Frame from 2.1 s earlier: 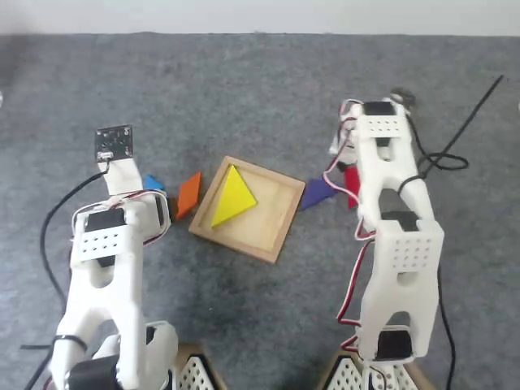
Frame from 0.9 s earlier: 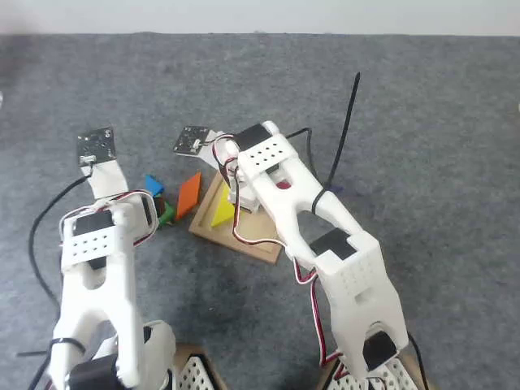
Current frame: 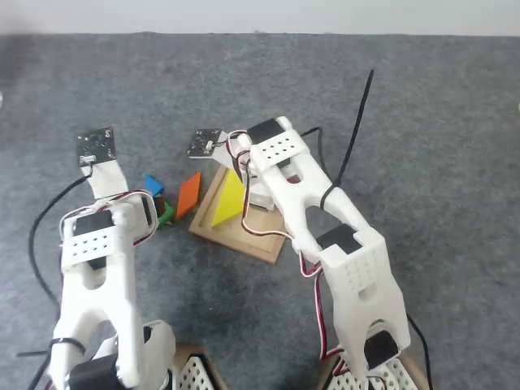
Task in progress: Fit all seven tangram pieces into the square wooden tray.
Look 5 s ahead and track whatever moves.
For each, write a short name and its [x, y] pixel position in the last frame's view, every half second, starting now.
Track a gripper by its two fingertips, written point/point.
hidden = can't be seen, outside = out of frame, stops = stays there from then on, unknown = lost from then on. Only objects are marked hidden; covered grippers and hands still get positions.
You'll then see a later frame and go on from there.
left gripper: [134, 219]/[162, 210] [134, 219]/[162, 210] [134, 219]/[162, 210] [134, 219]/[162, 210] [131, 215]/[161, 208] [165, 201]/[201, 203] [193, 191]/[231, 199] [197, 187]/[235, 196] [201, 184]/[240, 193] [232, 175]/[269, 186] [214, 174]/[249, 183]
right gripper: [267, 193]/[268, 169] [257, 200]/[261, 174] [276, 177]/[276, 158] [282, 175]/[279, 159] [272, 188]/[266, 175] [309, 224]/[299, 216] [338, 244]/[326, 238] [337, 244]/[326, 239] [336, 245]/[325, 239] [348, 233]/[336, 229] [358, 229]/[347, 225]

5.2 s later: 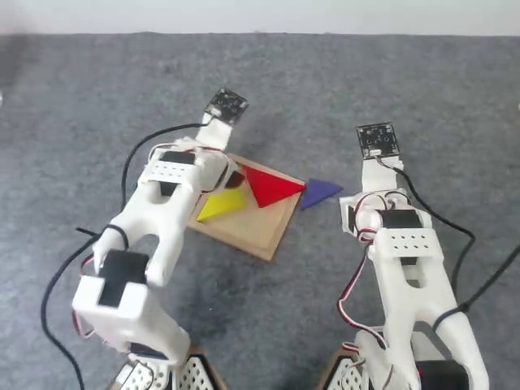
large red triangle: [270, 186] [264, 183] [258, 181] [253, 179] [253, 179] [256, 180] [262, 184] stops
orange parallelogram: hidden hidden hidden [188, 195] [188, 195] [188, 195] [188, 195] [188, 195] [186, 195] [188, 190] [240, 199]
green square: hidden hidden hidden hidden [158, 212] [158, 212] [158, 212] [158, 212] [156, 214] [150, 221] [149, 222]
left gripper: [206, 174]/[240, 182] [209, 169]/[243, 176] [212, 164]/[246, 171] [210, 159]/[244, 165] [188, 152]/[222, 154] [182, 161]/[215, 165] [184, 176]/[216, 186] [168, 181]/[201, 189] [170, 194]/[201, 198] [179, 189]/[199, 192] [232, 196]/[251, 203]

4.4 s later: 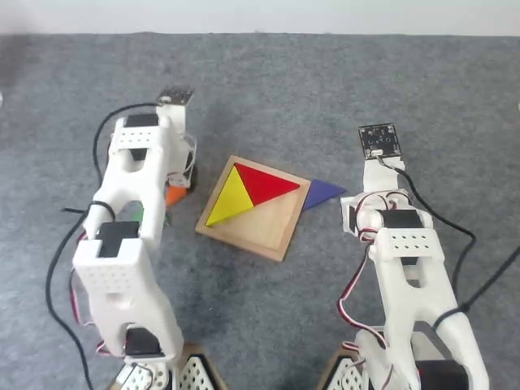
square wooden tray: [254, 207] [254, 207] [254, 207] [254, 207] [254, 207] [254, 207] [254, 207] [254, 207] [266, 211] [285, 217] [289, 219]
large yellow triangle: [231, 199] [231, 199] [231, 199] [231, 199] [231, 199] [231, 199] [231, 199] [231, 199] [242, 208] [262, 224] [267, 226]
large red triangle: [262, 184] [262, 184] [262, 184] [262, 184] [262, 184] [262, 184] [262, 184] [262, 184] [268, 188] [277, 194] [280, 195]
orange parallelogram: [178, 188] [230, 197] [282, 206] [281, 210] [275, 208] [275, 208] [275, 208] [275, 208] [286, 208] [303, 207] [306, 208]
left gripper: [168, 188]/[188, 190] [221, 195]/[241, 201] [274, 202]/[293, 211] [272, 204]/[295, 215] [232, 169]/[257, 176] [170, 159]/[198, 158] [147, 192]/[174, 187] [109, 221]/[133, 212] stops
right gripper: [363, 227]/[352, 223] [370, 227]/[359, 223] [378, 227]/[366, 222] [378, 227]/[366, 222] [378, 227]/[366, 222] [373, 223]/[362, 218] [342, 211]/[331, 208] [289, 225]/[278, 223] [304, 224]/[292, 220] [325, 216]/[314, 213] [316, 210]/[305, 208]

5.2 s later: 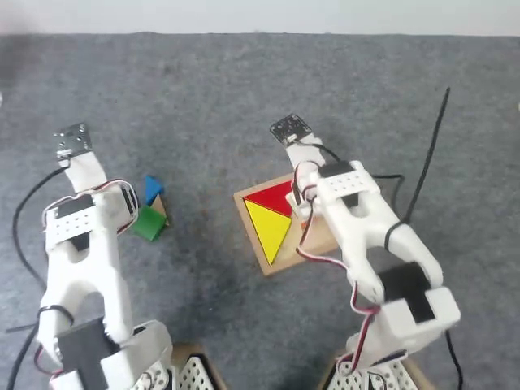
left gripper: [109, 219]/[133, 211] [112, 219]/[136, 210] [112, 219]/[136, 210] [112, 219]/[136, 210] [112, 219]/[136, 210] [112, 219]/[136, 210] [112, 219]/[136, 210] [112, 219]/[136, 210] [114, 218]/[140, 211] [118, 218]/[149, 212] [132, 207]/[160, 210]
right gripper: [313, 208]/[301, 206] [325, 191]/[314, 189] [328, 188]/[317, 187] [324, 205]/[312, 203] [321, 214]/[308, 212] [319, 214]/[307, 211] [319, 211]/[308, 208] [323, 199]/[312, 197] [316, 198]/[305, 195] [298, 215]/[287, 213] [368, 251]/[357, 249]

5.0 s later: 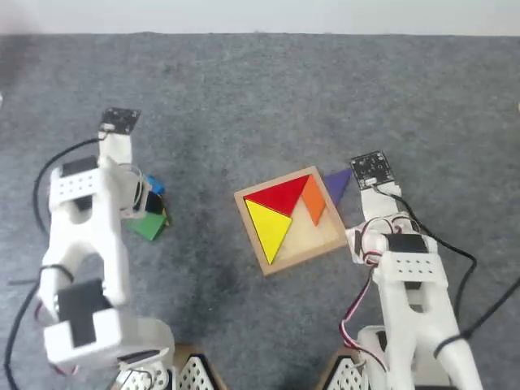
small tan triangle: [159, 209] [159, 209] hidden hidden [202, 215] [204, 212] [205, 210] [205, 210] [206, 210] [210, 201] [253, 193]
green square: [149, 223] [149, 223] [162, 232] stops
left gripper: [132, 207]/[160, 210] [145, 210]/[170, 215] [166, 218]/[186, 226] [183, 218]/[203, 225] [193, 217]/[211, 225] [209, 207]/[228, 214] [204, 199]/[225, 207] [196, 202]/[217, 210] [198, 206]/[218, 214] [203, 197]/[221, 203] [245, 188]/[264, 192]
right gripper: [368, 251]/[357, 249] [368, 251]/[357, 249] [368, 253]/[357, 250] [368, 253]/[357, 250] [367, 253]/[356, 251] [367, 253]/[355, 251] [368, 253]/[357, 250] [368, 253]/[357, 250] [368, 253]/[357, 250] [368, 252]/[357, 249] [385, 251]/[374, 247]

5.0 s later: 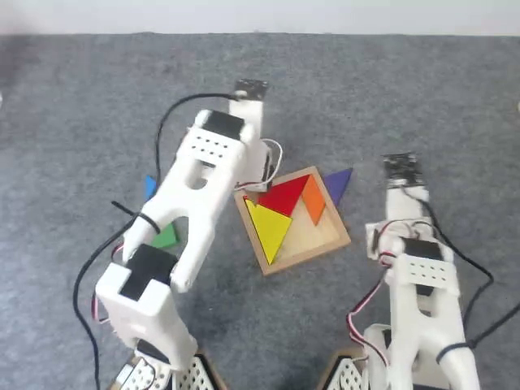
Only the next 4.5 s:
small tan triangle: [253, 193] [299, 216] [304, 221] [302, 218] [301, 215] stops
left gripper: [245, 188]/[264, 192] [292, 209]/[312, 210] [295, 210]/[317, 211] [293, 203]/[314, 204] [287, 198]/[308, 198] [287, 200]/[307, 201] [198, 204]/[221, 209] [127, 211]/[152, 225] [141, 216]/[160, 243] [159, 216]/[169, 252]

